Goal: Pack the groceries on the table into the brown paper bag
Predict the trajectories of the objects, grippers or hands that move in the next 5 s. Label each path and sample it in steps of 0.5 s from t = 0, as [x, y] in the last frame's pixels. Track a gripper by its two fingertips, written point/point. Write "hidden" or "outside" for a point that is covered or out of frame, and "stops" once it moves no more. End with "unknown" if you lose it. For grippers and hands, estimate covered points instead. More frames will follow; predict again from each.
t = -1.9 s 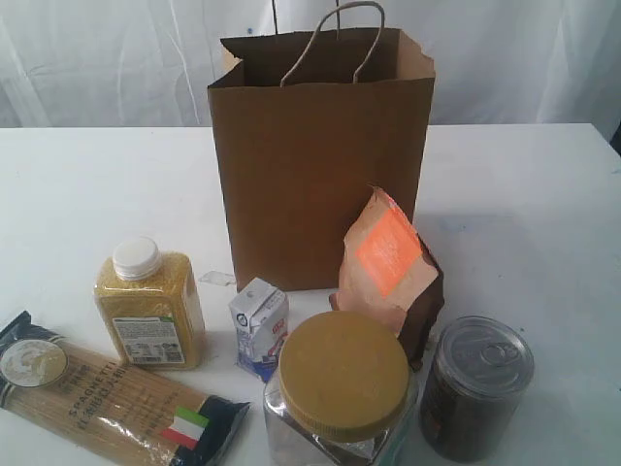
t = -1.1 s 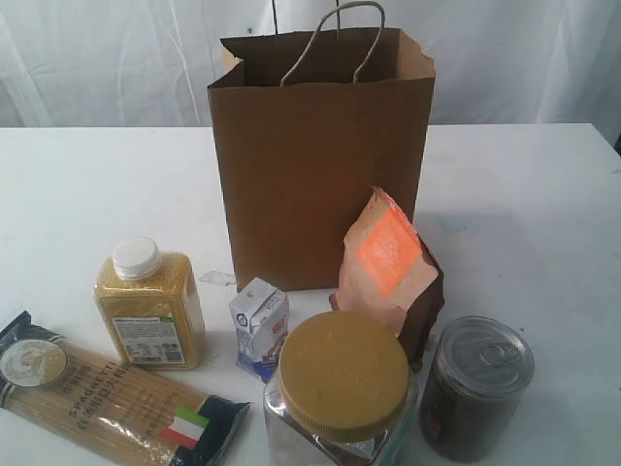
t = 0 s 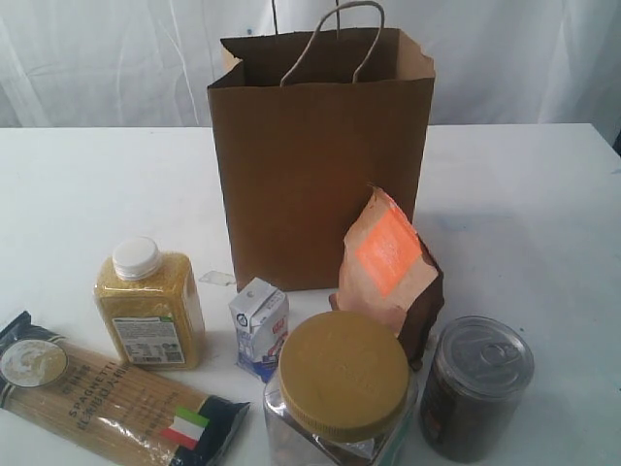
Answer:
dark can with pull-tab lid: [475, 388] [475, 388] [475, 388] [475, 388] [475, 388] [475, 388] [475, 388] [475, 388] [477, 388] [502, 386] [543, 361]
robot's right gripper: outside outside [612, 294]/[612, 294] [474, 321]/[553, 275] [471, 306]/[547, 234] [446, 331]/[527, 277] [417, 357]/[492, 310] [434, 397]/[507, 353] [448, 408]/[509, 370] [492, 405]/[551, 358] [519, 375]/[593, 336]

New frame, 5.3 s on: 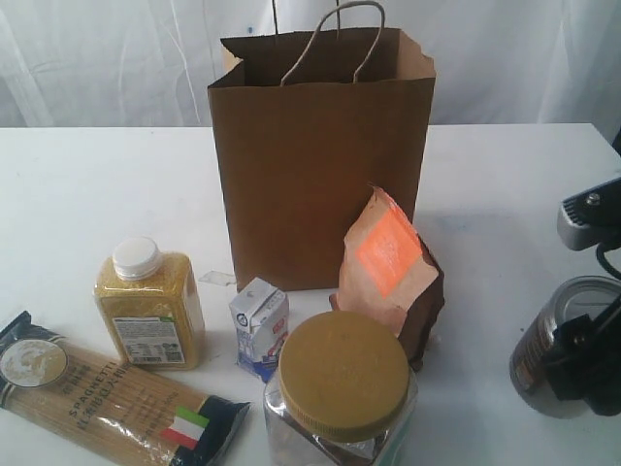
dark can with pull-tab lid: [568, 347] [573, 305] [577, 264] hidden hidden hidden hidden [364, 7] [358, 37] [367, 55] [385, 55]
brown paper bag: [321, 159] [321, 159] [321, 159] [321, 159] [321, 159] [321, 159] [321, 159] [322, 159] [324, 159] [336, 160] [350, 161]
robot's right gripper: [546, 371]/outside [538, 364]/outside [563, 292]/outside [542, 14]/outside outside outside outside outside outside [338, 55]/[398, 21] [363, 58]/[425, 24]

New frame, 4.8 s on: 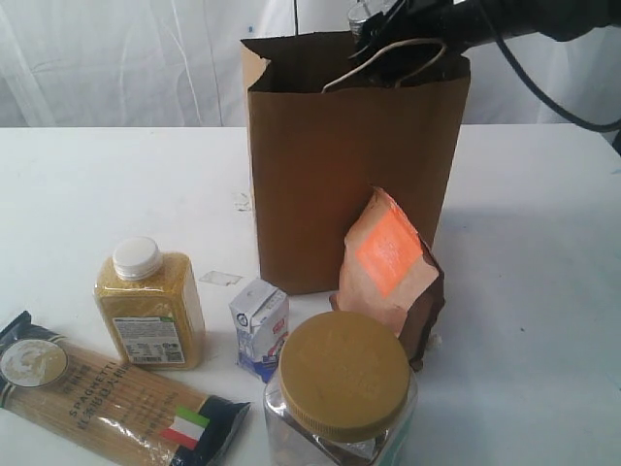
robot's right gripper: [364, 56]/[424, 20] [357, 58]/[428, 24] outside outside outside outside outside outside outside stops

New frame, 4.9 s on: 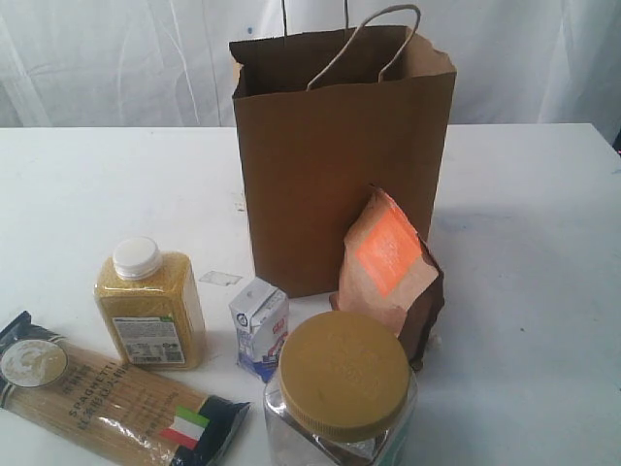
yellow grain bottle with white cap: [150, 307] [150, 307] [150, 307] [150, 307] [150, 307] [150, 307] [152, 306] [155, 305] [157, 305] [158, 304] [130, 230]
robot's left gripper: outside outside outside outside [0, 209]/[4, 209] [25, 226]/[29, 228] [178, 220]/[179, 223] [148, 219]/[155, 271] [150, 195]/[171, 274] [170, 254]/[184, 324] [136, 215]/[154, 262]

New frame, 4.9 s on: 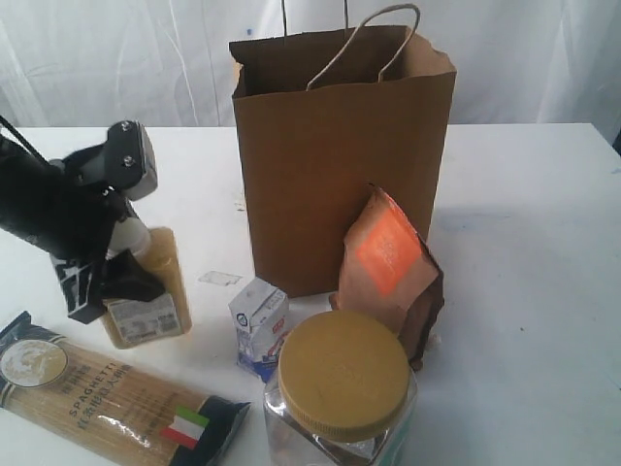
yellow grain bottle with white cap: [141, 284] [85, 12] [297, 1] hidden [353, 3] [347, 23] [340, 17] [336, 15] [336, 25] [327, 35] [317, 41]
robot's left gripper: [161, 253]/[174, 296] outside outside outside outside outside outside outside outside/[345, 3] outside/[347, 13] [304, 5]/[340, 42]

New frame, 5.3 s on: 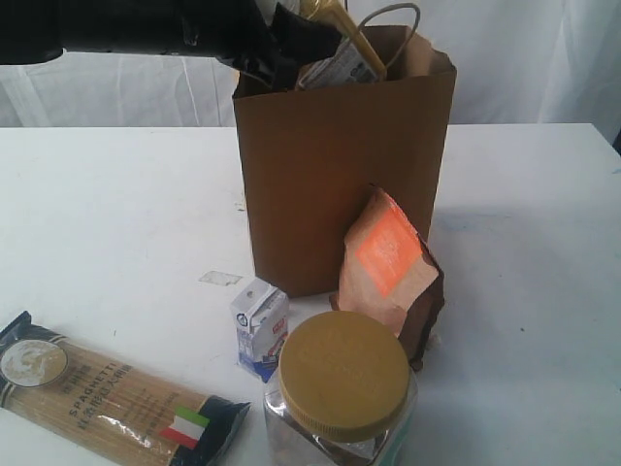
yellow grain bottle with white cap: [321, 44] [320, 44] [326, 70] [361, 144] hidden hidden hidden hidden hidden hidden hidden
brown paper bag: [343, 159] [343, 159] [343, 159] [347, 160] [356, 159] stops
brown pouch with orange label: [390, 280] [390, 280] [391, 281] [395, 289] [399, 298] stops
robot's left gripper: [300, 11]/[340, 36] [294, 11]/[336, 31] [306, 38]/[343, 65] [306, 27]/[358, 61] [306, 27]/[358, 62] [308, 20]/[353, 50] outside [68, 74]/[72, 76] outside outside outside

